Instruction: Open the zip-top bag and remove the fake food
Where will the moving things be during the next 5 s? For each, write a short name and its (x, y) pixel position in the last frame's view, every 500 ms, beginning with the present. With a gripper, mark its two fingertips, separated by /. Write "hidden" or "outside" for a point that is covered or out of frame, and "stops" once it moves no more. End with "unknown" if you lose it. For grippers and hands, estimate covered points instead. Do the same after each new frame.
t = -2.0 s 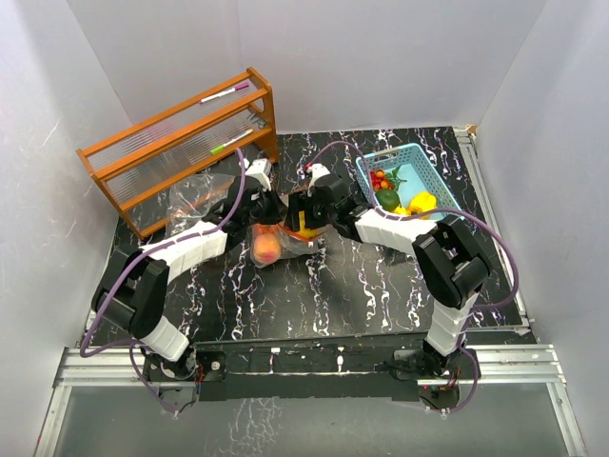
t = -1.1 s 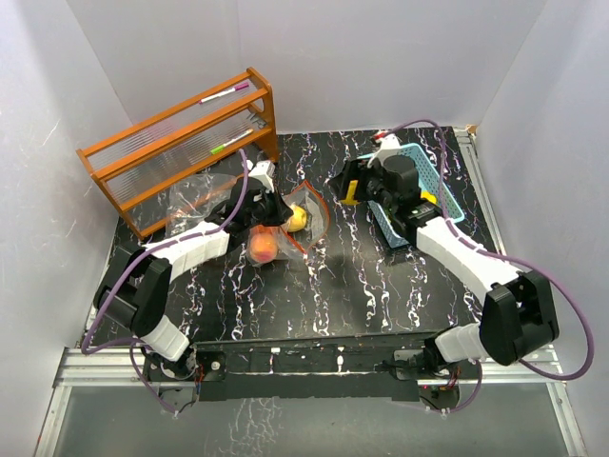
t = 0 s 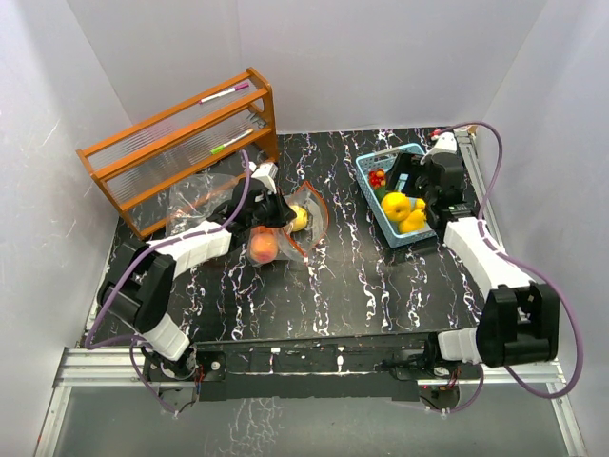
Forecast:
clear zip-top bag with orange zipper: (285, 225) (285, 226) (280, 226) (276, 226) (274, 226) (273, 226) (274, 225) (275, 224) (276, 224) (278, 225) (281, 227)
pale yellow fake pear: (295, 218) (296, 216) (288, 212) (281, 209) (280, 208) (275, 214) (276, 215) (278, 215) (279, 219) (286, 225) (297, 228)
robot's left gripper: (295, 215)/(297, 215) (296, 217)/(297, 217) (281, 215)/(283, 215) (273, 213)/(275, 213) (277, 214)/(278, 214) (288, 198)/(290, 198) (278, 194)/(301, 193) (253, 180)/(275, 175) (275, 200)/(277, 200) (283, 213)/(284, 213) (284, 215)/(285, 215)
robot's right gripper: (386, 174)/(416, 178) (302, 215)/(306, 214) (295, 215)/(301, 213) (282, 202)/(303, 198) (281, 209)/(297, 205) (288, 206)/(291, 206) (285, 211)/(287, 211) (283, 214)/(285, 213) (285, 215)/(291, 214) (282, 217)/(302, 214) (282, 227)/(305, 223)

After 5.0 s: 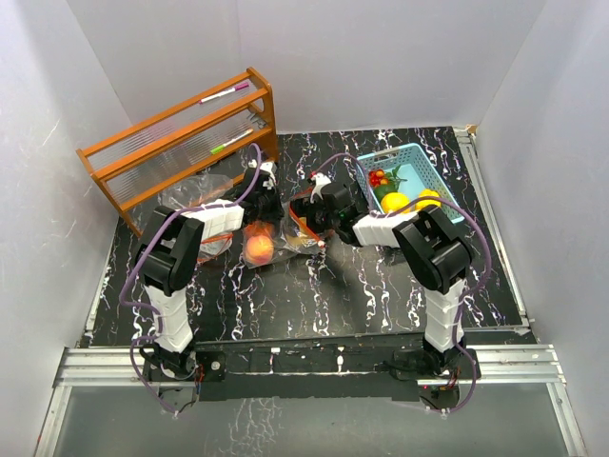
pale yellow fake pear: (298, 228) (309, 231) (357, 178) (369, 172) (374, 170) stops
orange-red fake pepper: (259, 231) (260, 232) (259, 232) (259, 232) (260, 232) (261, 231) (266, 227) (272, 224) (274, 227) (277, 225) (285, 220)
fake peach: (259, 249) (258, 250) (257, 251) (256, 252) (256, 252) (256, 251) (258, 247) (264, 244) (266, 248) (269, 245) (275, 241)
robot's left gripper: (284, 215)/(285, 215) (285, 215)/(286, 215) (286, 217)/(287, 217) (275, 199)/(293, 196) (254, 223)/(262, 221) (255, 225)/(256, 225) (259, 224)/(260, 223) (268, 222)/(269, 222) (249, 226)/(262, 222) (254, 233)/(256, 233) (264, 229)/(265, 229)
robot's right gripper: (283, 228)/(306, 223) (297, 240)/(317, 234) (344, 178)/(368, 177) (372, 170)/(402, 176) (363, 165)/(387, 167) (317, 220)/(327, 218) (297, 236)/(306, 234) (285, 230)/(299, 228) (279, 226)/(293, 223) (278, 225)/(292, 222) (274, 220)/(295, 215)

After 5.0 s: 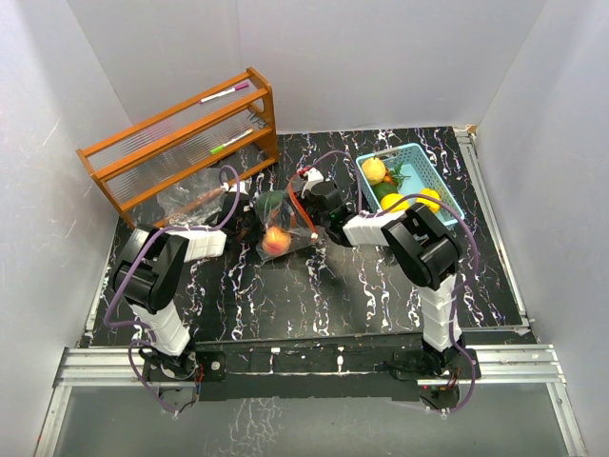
clear zip-top bag with orange zipper: (286, 223) (287, 219) (298, 224) (314, 222) (319, 222) (319, 222) (319, 222) (319, 221) (317, 221) (310, 228) (303, 233)
orange-red fake pepper: (285, 220) (287, 217) (307, 217) (348, 192) (380, 177) (389, 179) (397, 181) (402, 184) stops
fake peach: (276, 241) (278, 242) (283, 246) (294, 244) (296, 241) (296, 237) (297, 233) (300, 234) (300, 235) (297, 238) (294, 242)
dark green fake avocado: (271, 203) (270, 202) (281, 207) (291, 206) (292, 206) (292, 206) (292, 206) (293, 206) stops
robot's left gripper: (265, 229)/(266, 229) (268, 230)/(269, 230) (272, 229)/(273, 229) (272, 230)/(273, 229) (273, 230)/(274, 230) (273, 232)/(274, 231) (276, 230)/(278, 230) (276, 237)/(282, 235) (281, 237)/(282, 237) stops
robot's right gripper: (274, 219)/(294, 215) (275, 217)/(288, 214) (296, 214)/(313, 211) (334, 186)/(352, 185) (382, 164)/(402, 169) (391, 173)/(410, 179) (392, 166)/(416, 176) (393, 179)/(401, 181) (343, 214)/(348, 214) (312, 225)/(323, 225) (293, 238)/(309, 237)

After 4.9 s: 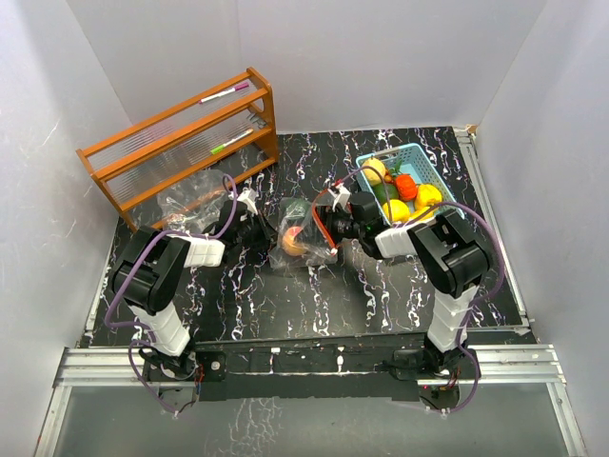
clear zip-top bag with orange zipper: (304, 233) (295, 233) (333, 216) (337, 219) (335, 222) (330, 223) (309, 217) (304, 218) (303, 224) (303, 225) (296, 220)
fake peach: (295, 241) (289, 248) (324, 218) (331, 218) (329, 224) (325, 225) (308, 218) (304, 218) (303, 221) stops
dark green fake avocado: (297, 209) (287, 213) (320, 204) (328, 205) (326, 207) (319, 207) (291, 202) (285, 202) (285, 204) (285, 204) (280, 202)
robot's left gripper: (282, 237)/(284, 237) (282, 237)/(283, 236) (281, 235)/(282, 234) (278, 233)/(293, 226) (301, 238)/(311, 232) (309, 229)/(310, 229) (273, 221)/(273, 220) stops
robot's right gripper: (295, 238)/(310, 236) (283, 242)/(297, 240) (318, 209)/(335, 208) (326, 214)/(342, 214) (323, 216)/(337, 217) (323, 217)/(338, 218) (349, 195)/(362, 195) (349, 185)/(362, 185) (330, 201)/(335, 201) (337, 205)/(341, 205) (300, 203)/(314, 201)

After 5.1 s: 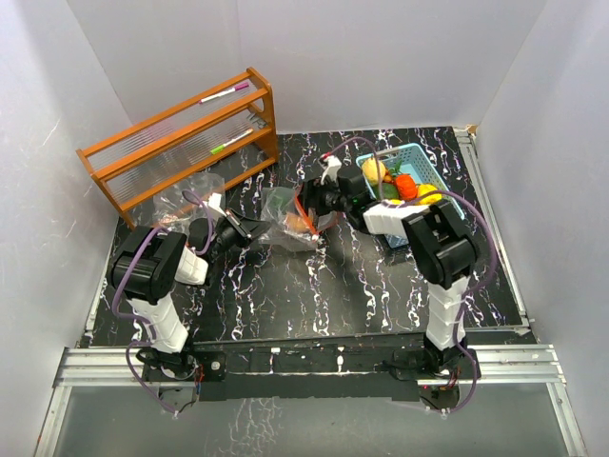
clear zip-top bag with orange zipper: (294, 219) (292, 221) (302, 221) (304, 221) (307, 223) (313, 228) (318, 229) (321, 227) (320, 227) (318, 227) (313, 229)
fake peach: (298, 221) (307, 220) (348, 202) (385, 179) stops
dark green fake avocado: (279, 201) (276, 202) (284, 203) (284, 204) (286, 206) (293, 208) (295, 211) (294, 214) (293, 213) (292, 214) (297, 223)
robot's left gripper: (270, 223)/(271, 222) (271, 224)/(271, 223) (270, 224)/(271, 223) (271, 224)/(271, 223) (274, 230)/(275, 230) (283, 235)/(283, 235) (294, 240)/(296, 240) (285, 234)/(296, 230) (265, 220)/(279, 210) (273, 208)/(279, 202) (284, 201)/(284, 200)
robot's right gripper: (287, 208)/(305, 204) (283, 221)/(303, 213) (331, 184)/(354, 181) (372, 165)/(397, 168) (381, 164)/(407, 168) (355, 209)/(357, 209) (321, 219)/(323, 219) (314, 212)/(316, 212) (313, 212)/(315, 213) (312, 214)/(314, 215) (301, 218)/(313, 221)

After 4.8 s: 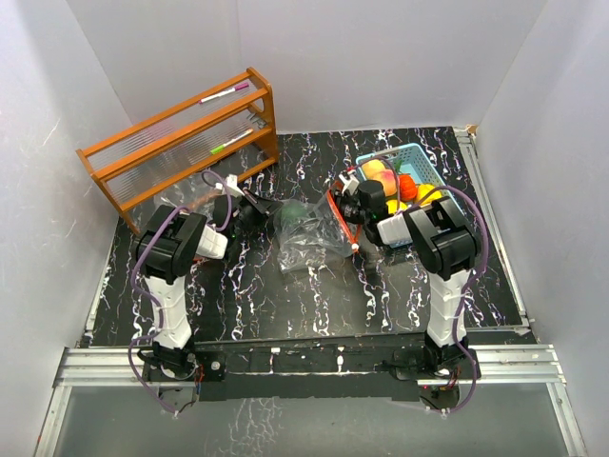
dark green fake avocado: (292, 215) (305, 239) (306, 244) (306, 242) (332, 222) (369, 200) (403, 190) (412, 195) stops
robot's left gripper: (282, 203)/(282, 202) (284, 190)/(285, 189) (285, 193)/(285, 193) (284, 198)/(285, 198) (277, 199)/(278, 198) (269, 204)/(270, 203) (269, 208)/(271, 206) (267, 213)/(272, 205) (266, 213)/(273, 201) (289, 184)/(303, 178) (328, 241)/(347, 242)
robot's right gripper: (305, 218)/(311, 220) (300, 218)/(314, 221) (301, 225)/(314, 227) (295, 241)/(312, 234) (305, 237)/(322, 232) (362, 186)/(383, 187) (389, 184)/(417, 194) (399, 178)/(429, 188) (399, 201)/(408, 205) (401, 187)/(410, 190) (399, 190)/(409, 194)

